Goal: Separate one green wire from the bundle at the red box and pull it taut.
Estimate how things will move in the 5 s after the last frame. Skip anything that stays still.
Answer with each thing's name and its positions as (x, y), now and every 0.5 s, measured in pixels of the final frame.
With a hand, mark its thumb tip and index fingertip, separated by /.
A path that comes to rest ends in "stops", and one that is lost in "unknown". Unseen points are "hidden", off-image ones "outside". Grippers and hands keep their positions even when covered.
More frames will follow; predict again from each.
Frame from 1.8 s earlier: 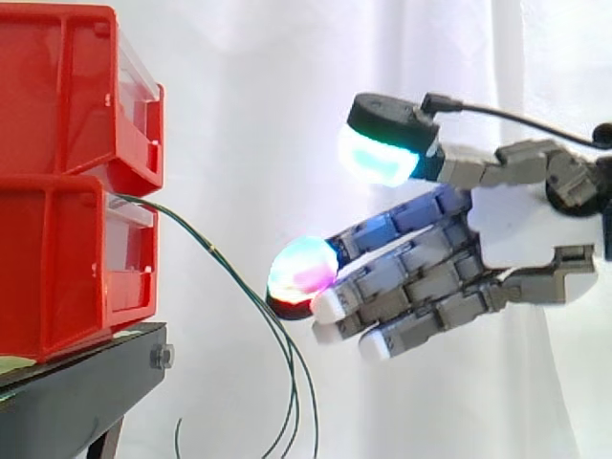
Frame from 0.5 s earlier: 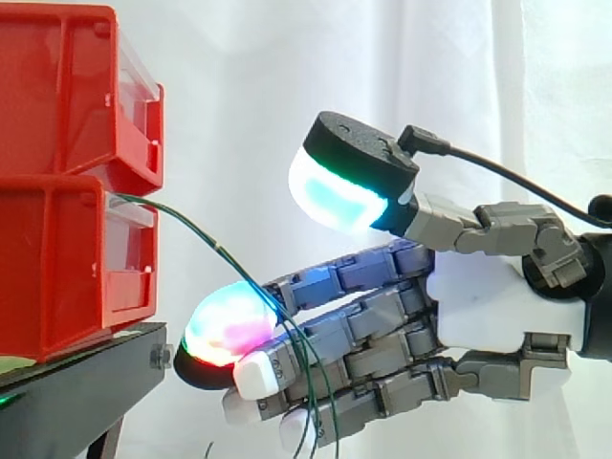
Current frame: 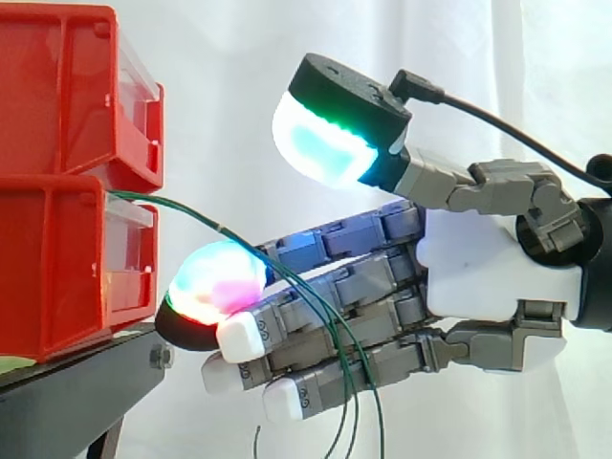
thin green wire: (316, 312) (345, 302) (353, 291) (360, 281) (366, 271) (369, 262) (372, 252) (372, 242) (370, 233) (369, 225) (369, 216)
thin green wire: (295, 285) (320, 262) (332, 257) (344, 252) (353, 245) (357, 235) (362, 225) (366, 215) (369, 207) (372, 205) (374, 199)
thin green wire: (301, 281) (325, 264) (335, 257) (344, 250) (356, 245) (370, 243) (384, 242) (392, 233) (392, 221) (387, 211) (386, 202)
five-fingered robot hand: (293, 151)/(199, 277) (287, 143)/(212, 263) (282, 153)/(223, 255) (277, 162)/(234, 246) (273, 166)/(242, 237) (270, 164)/(245, 227) (266, 162)/(247, 217) (268, 158)/(249, 206) (272, 152)/(252, 196) (275, 146)/(259, 188) (279, 142)/(269, 184)

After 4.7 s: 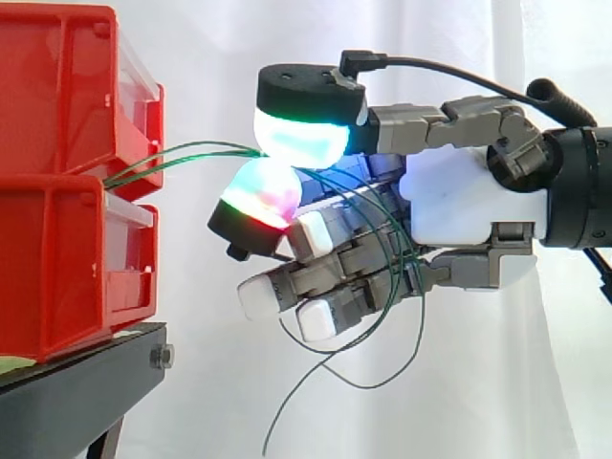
thin green wire: (368, 222) (370, 212) (373, 202) (376, 191) (377, 189) (364, 219) (348, 258) (345, 275) (344, 269) (354, 232) (369, 264)
thin green wire: (373, 204) (375, 195) (377, 187) (380, 178) (381, 173) (367, 203) (350, 244) (340, 260) (334, 256) (347, 223) (343, 243)
thin green wire: (384, 207) (387, 199) (390, 191) (392, 182) (395, 178) (382, 212) (366, 254) (356, 265) (350, 257) (363, 229) (358, 251)
five-fingered robot hand: (275, 143)/(262, 186) (281, 141)/(273, 183) (288, 139)/(284, 180) (287, 130)/(287, 174) (287, 106)/(289, 169) (280, 141)/(282, 194) (268, 172)/(268, 228) (269, 187)/(264, 245) (269, 187)/(263, 244) (259, 153)/(254, 210) (268, 186)/(257, 254)

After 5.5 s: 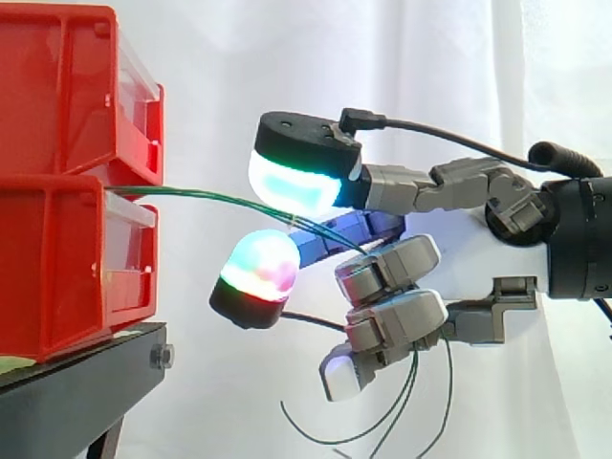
thin green wire: (377, 267) (398, 225) (393, 201) (388, 178) (388, 165) (388, 162) (388, 167) (388, 172) (391, 173) (392, 166) (388, 159)
thin green wire: (349, 245) (374, 217) (391, 197) (409, 177) (409, 168) (407, 163) (409, 162) (411, 161) (409, 170) (412, 167) (407, 155)
thin green wire: (365, 254) (411, 229) (406, 202) (401, 175) (401, 165) (402, 160) (402, 157) (402, 153) (421, 156) (418, 161) (352, 200)
five-fingered robot hand: (269, 190)/(260, 259) (306, 177)/(305, 237) (314, 161)/(309, 214) (322, 145)/(314, 190) (327, 128)/(312, 177) (330, 120)/(311, 169) (329, 122)/(310, 164) (329, 124)/(310, 160) (310, 91)/(312, 160) (307, 108)/(314, 154) (307, 99)/(308, 144)

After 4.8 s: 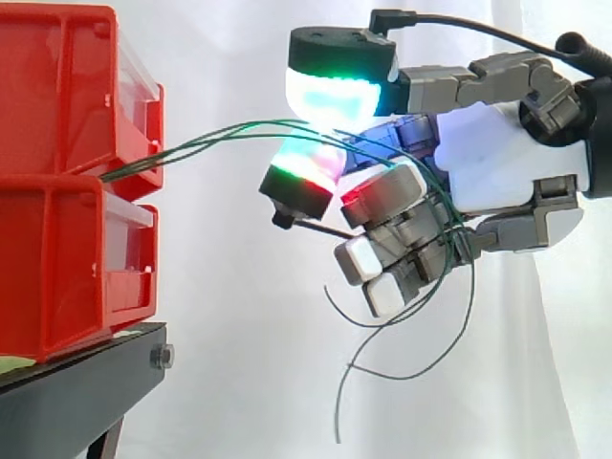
thin green wire: (389, 164) (387, 152) (382, 181) (388, 234) (395, 288) (412, 277) (432, 250) (452, 223) (448, 209) stops
thin green wire: (411, 160) (401, 147) (374, 194) (348, 231) (322, 267) (330, 272) (347, 269) (363, 266) (340, 258) stops
thin green wire: (413, 166) (261, 251) (278, 252) (274, 265) (270, 278) (268, 279) (266, 277) (265, 275) (266, 277) stops
five-fingered robot hand: (307, 106)/(311, 150) (308, 87)/(304, 134) (316, 135)/(311, 178) (328, 202)/(323, 239) (340, 269)/(334, 300) (355, 257)/(350, 289) (371, 226)/(367, 261) (387, 194)/(384, 233) (380, 168)/(371, 206) (377, 162)/(369, 200) (377, 163)/(369, 201)

